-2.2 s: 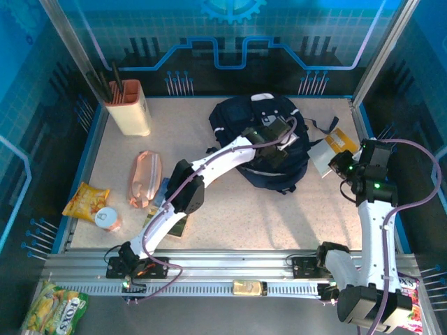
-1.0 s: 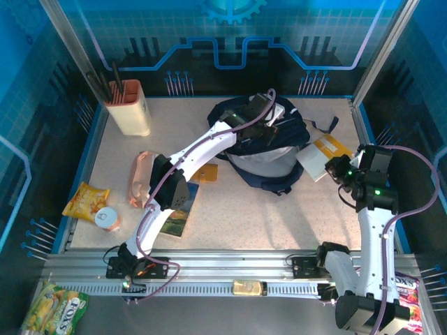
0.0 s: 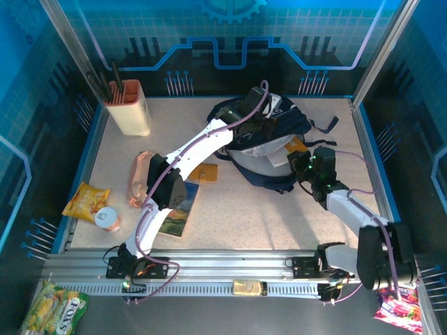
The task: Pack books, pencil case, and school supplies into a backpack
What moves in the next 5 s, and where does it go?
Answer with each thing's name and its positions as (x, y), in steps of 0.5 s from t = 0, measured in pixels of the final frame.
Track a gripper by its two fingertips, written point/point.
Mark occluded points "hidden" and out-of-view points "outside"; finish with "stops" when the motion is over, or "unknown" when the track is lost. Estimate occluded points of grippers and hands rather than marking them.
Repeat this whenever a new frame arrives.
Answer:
navy blue backpack: (260, 142) (260, 142) (258, 140) (256, 139) (253, 140) stops
Animal Farm paperback book: (171, 207) (171, 207) (171, 207) (171, 207) (171, 207) (171, 207) (171, 207) (179, 202) (193, 194) stops
small orange wallet: (203, 172) (203, 172) (203, 172) (203, 172) (203, 172) (203, 172) (203, 172) (206, 168) (210, 159) (203, 154) (203, 154)
left gripper: (267, 136)/(265, 137) (266, 135)/(264, 136) (263, 131)/(261, 132) (263, 132)/(261, 133) (253, 142)/(251, 145) (233, 159)/(227, 167) (198, 188)/(175, 201) (204, 185)/(184, 199) (207, 176)/(195, 187) (189, 166)/(170, 183) (187, 178)/(168, 194)
right gripper: (290, 154)/(291, 158) (278, 149)/(279, 153) (273, 144)/(270, 153) (279, 149)/(280, 166) (285, 152)/(289, 170) (285, 149)/(286, 163) (270, 145)/(270, 158) (268, 145)/(268, 158) (263, 144)/(263, 158) (219, 154)/(221, 168) (212, 166)/(214, 177)

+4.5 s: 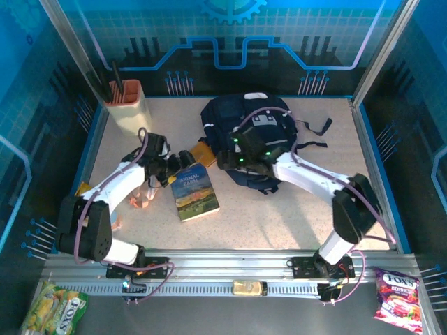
Animal Farm paperback book: (193, 192) (193, 192) (194, 192) (197, 191) (197, 186) (189, 184) (188, 151) (207, 124) (216, 115) (219, 114) (267, 116)
left gripper: (189, 166)/(170, 183) (187, 178)/(168, 194) (186, 187)/(168, 202) (191, 186)/(175, 200) (192, 184)/(181, 192) (183, 186)/(178, 191) (183, 156)/(180, 160) (201, 129)/(197, 137) (209, 120)/(204, 132) (211, 117)/(204, 133) (234, 128)/(230, 140)
right gripper: (219, 154)/(221, 168) (212, 166)/(214, 177) (207, 175)/(208, 184) (208, 175)/(209, 183) (209, 175)/(211, 182) (207, 175)/(209, 184) (225, 144)/(226, 157) (236, 132)/(239, 148) (235, 127)/(239, 140) (230, 125)/(234, 133) (279, 131)/(281, 137)

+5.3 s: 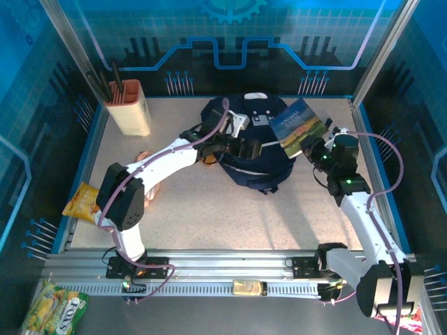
Animal Farm paperback book: (298, 128) (316, 147) (318, 149) (322, 150) (330, 158) (305, 153) hidden hidden hidden hidden hidden
left gripper: (260, 147)/(254, 157) (270, 161)/(260, 170) (267, 162)/(256, 170) (262, 161)/(259, 163) (260, 152)/(257, 154) (263, 139)/(260, 140) (263, 139)/(260, 140) (263, 139)/(260, 140) (263, 138)/(260, 140) (262, 136)/(259, 138) (265, 135)/(259, 140)
right gripper: (302, 142)/(305, 147) (317, 156)/(318, 161) (318, 158)/(320, 163) (321, 159)/(322, 164) (325, 165)/(327, 170) (309, 163)/(310, 167) (292, 158)/(293, 163) (275, 153)/(276, 158) (263, 150)/(265, 156) (267, 148)/(268, 162) (286, 156)/(290, 171)

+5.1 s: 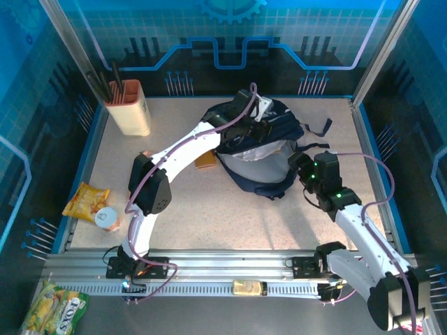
navy blue backpack: (255, 146) (253, 145) (253, 145) (253, 145) (253, 145) (253, 145) (254, 145) (258, 144) (263, 142) stops
left gripper: (266, 135)/(259, 141) (247, 135)/(241, 143) (222, 133)/(210, 144) (214, 133)/(196, 146) (214, 135)/(199, 146) (214, 137)/(201, 146) (212, 138)/(205, 143) (219, 144)/(212, 150) (226, 150)/(219, 156) stops
right gripper: (290, 158)/(295, 173) (293, 158)/(298, 173) (288, 158)/(293, 173) (282, 161)/(288, 175) (278, 166)/(285, 179) (274, 169)/(282, 183) (269, 172)/(278, 188) (276, 166)/(284, 181) (283, 159)/(291, 174) (259, 162)/(265, 172) (233, 166)/(238, 170)

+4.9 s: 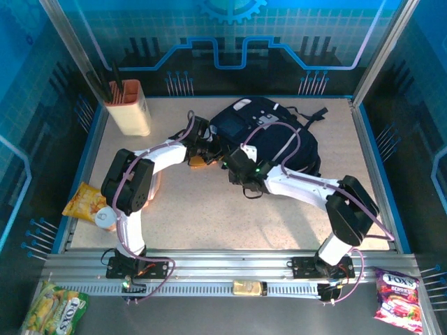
left gripper: (227, 152)/(221, 158) (227, 152)/(221, 158) (227, 152)/(221, 159) (227, 153)/(221, 159) (228, 153)/(221, 158) (228, 153)/(221, 158) (228, 153)/(221, 158) (229, 152)/(222, 157) (228, 151)/(222, 157) (228, 151)/(221, 156) (229, 144)/(222, 149)
right gripper: (234, 166)/(239, 171) (229, 164)/(234, 168) (232, 165)/(234, 168) (239, 168)/(241, 171) (235, 167)/(240, 172) (234, 166)/(238, 171) (233, 165)/(236, 168) (245, 170)/(247, 173) (251, 172)/(253, 175) (253, 171)/(255, 174) (265, 174)/(267, 177)

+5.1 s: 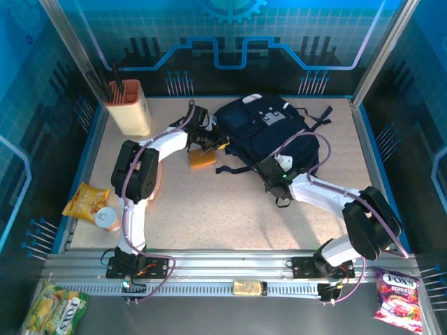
left gripper: (229, 142)/(222, 147) (235, 150)/(227, 157) (241, 158)/(232, 168) (242, 159)/(235, 168) (243, 159)/(237, 165) (244, 158)/(240, 163) (244, 158)/(240, 163) (243, 158)/(239, 162) (242, 155)/(238, 160) (241, 152)/(236, 157) (240, 150)/(235, 155)
right gripper: (267, 174)/(270, 177) (261, 173)/(264, 176) (254, 171)/(258, 174) (254, 170)/(258, 174) (256, 170)/(260, 173) (258, 170)/(261, 173) (256, 169)/(259, 172) (255, 168)/(258, 170) (261, 168)/(264, 171) (267, 168)/(269, 171) (271, 168)/(274, 171)

